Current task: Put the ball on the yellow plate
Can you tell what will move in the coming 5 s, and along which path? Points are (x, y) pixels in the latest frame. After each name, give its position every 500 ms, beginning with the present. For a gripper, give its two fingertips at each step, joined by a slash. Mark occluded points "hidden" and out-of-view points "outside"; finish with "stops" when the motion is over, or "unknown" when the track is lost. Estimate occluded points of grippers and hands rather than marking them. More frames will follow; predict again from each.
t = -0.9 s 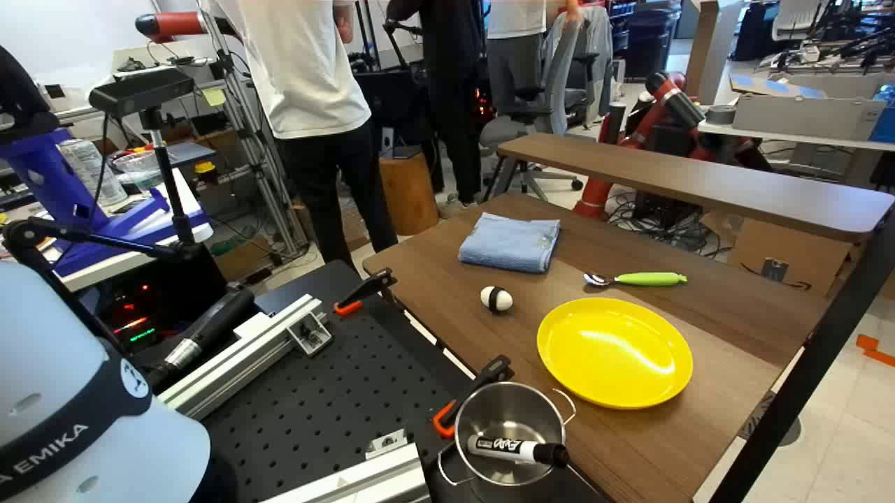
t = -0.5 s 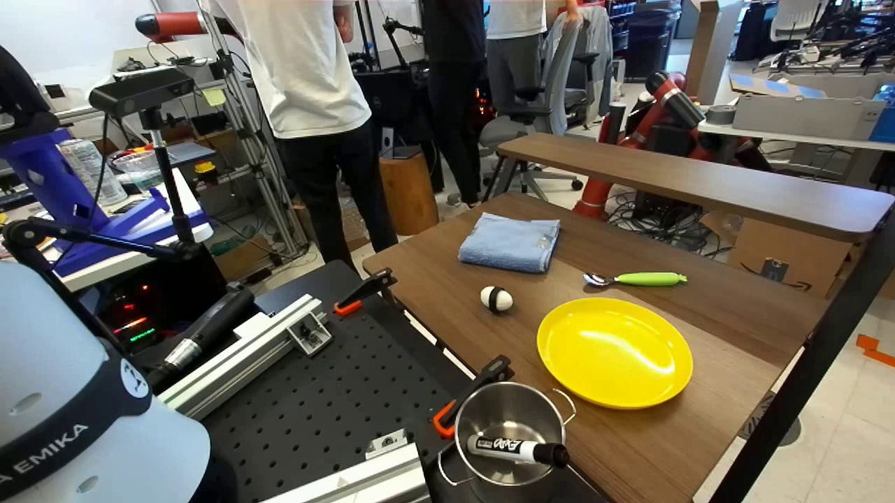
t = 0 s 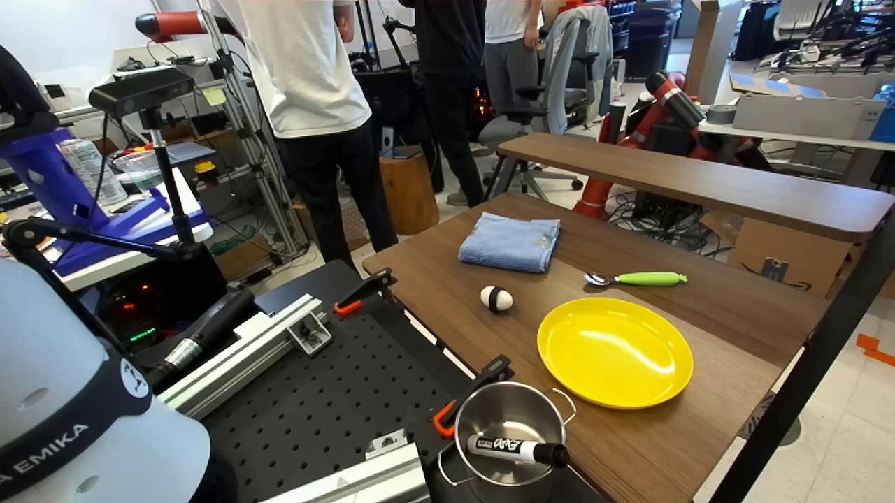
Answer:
white ball with black band: (496, 299) (496, 299) (496, 299) (496, 299) (496, 299) (496, 299) (496, 299) (496, 298) (499, 290) (519, 275) (564, 279)
gripper: outside (506, 90)/(454, 80) (521, 150)/(475, 136) (529, 203)/(483, 193) (522, 247)/(478, 236) (527, 284)/(486, 271) (519, 297)/(480, 284) (511, 307)/(487, 298) (507, 301)/(496, 297) (525, 280)/(514, 277) (580, 287)/(567, 281)

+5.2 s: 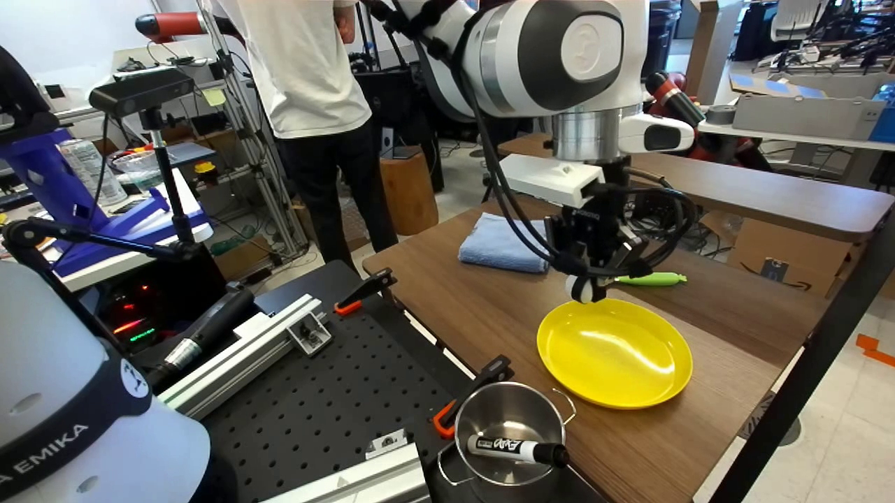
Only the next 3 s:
white ball with black band: (586, 286) (594, 318) (610, 335) (616, 338) stops
gripper: (598, 298)/(585, 292) (606, 331)/(592, 323) (621, 346)/(607, 339) (640, 348)/(602, 329) (652, 347)/(594, 320) (657, 331)/(593, 305) (634, 261)/(570, 236)

